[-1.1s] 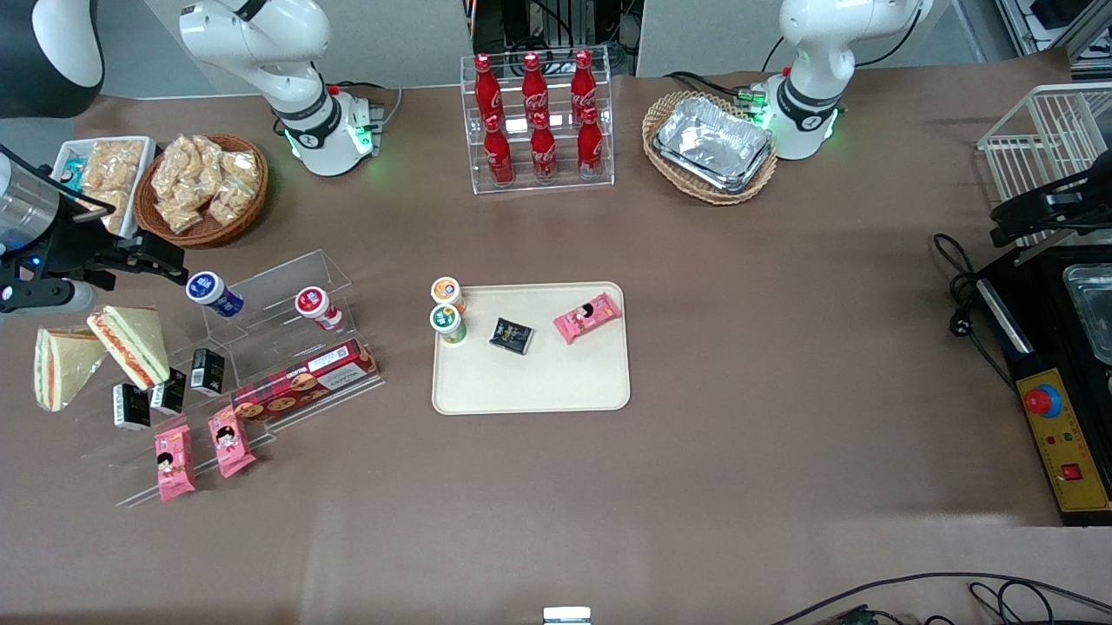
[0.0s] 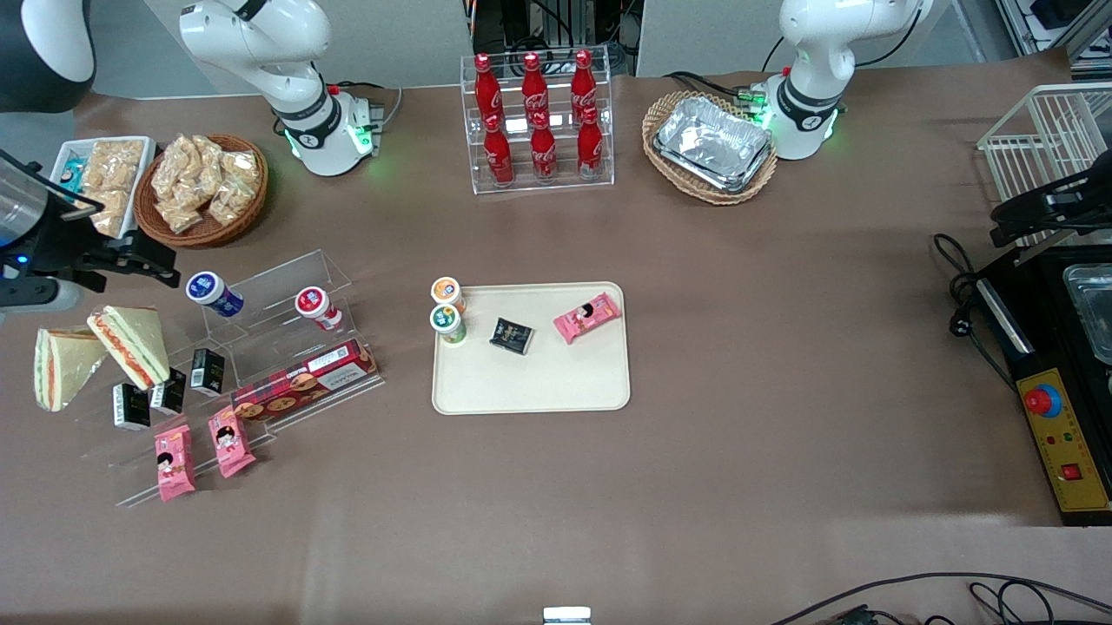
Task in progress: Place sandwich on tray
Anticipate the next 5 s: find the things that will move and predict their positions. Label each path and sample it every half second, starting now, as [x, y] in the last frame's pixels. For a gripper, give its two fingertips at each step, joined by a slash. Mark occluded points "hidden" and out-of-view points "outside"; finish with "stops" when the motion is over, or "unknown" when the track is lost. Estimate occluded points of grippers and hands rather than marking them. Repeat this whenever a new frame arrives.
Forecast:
wrapped triangular sandwich: [66, 366] [66, 366] [66, 366] [66, 366] [66, 366] [66, 366] [68, 366] [114, 349] [160, 333] [206, 316] [347, 322]
gripper: [119, 290]/[186, 286] [39, 291]/[96, 310] outside/[39, 328] [0, 322]/[45, 349] [20, 322]/[60, 348] [49, 330]/[88, 355] [62, 343]/[84, 356] [42, 346]/[52, 352] [32, 311]/[40, 318] [195, 308]/[200, 318] [385, 294]/[389, 305]

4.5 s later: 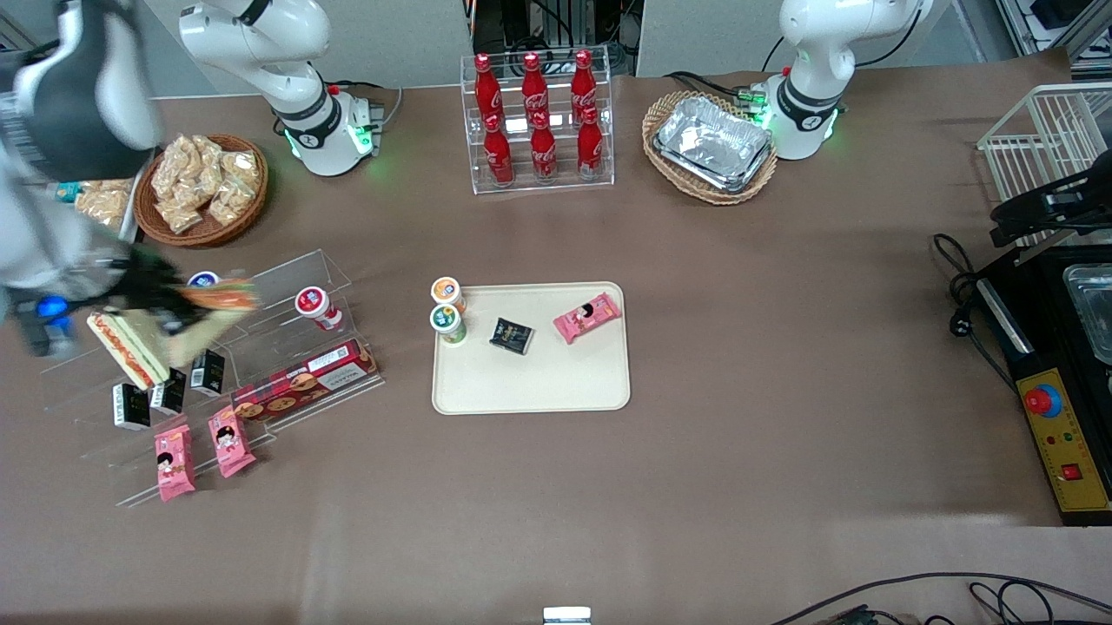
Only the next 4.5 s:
wrapped triangular sandwich: [207, 316] [348, 322] [490, 327] [533, 357] [527, 380] [522, 388] stops
gripper: [196, 308]/[202, 318] [387, 294]/[390, 305] [503, 315]/[504, 325] [539, 347]/[540, 356] [534, 371]/[534, 381] [530, 378]/[530, 390] [528, 368]/[527, 410] [492, 339]/[496, 390] [341, 366]/[368, 412] [212, 362]/[261, 383]

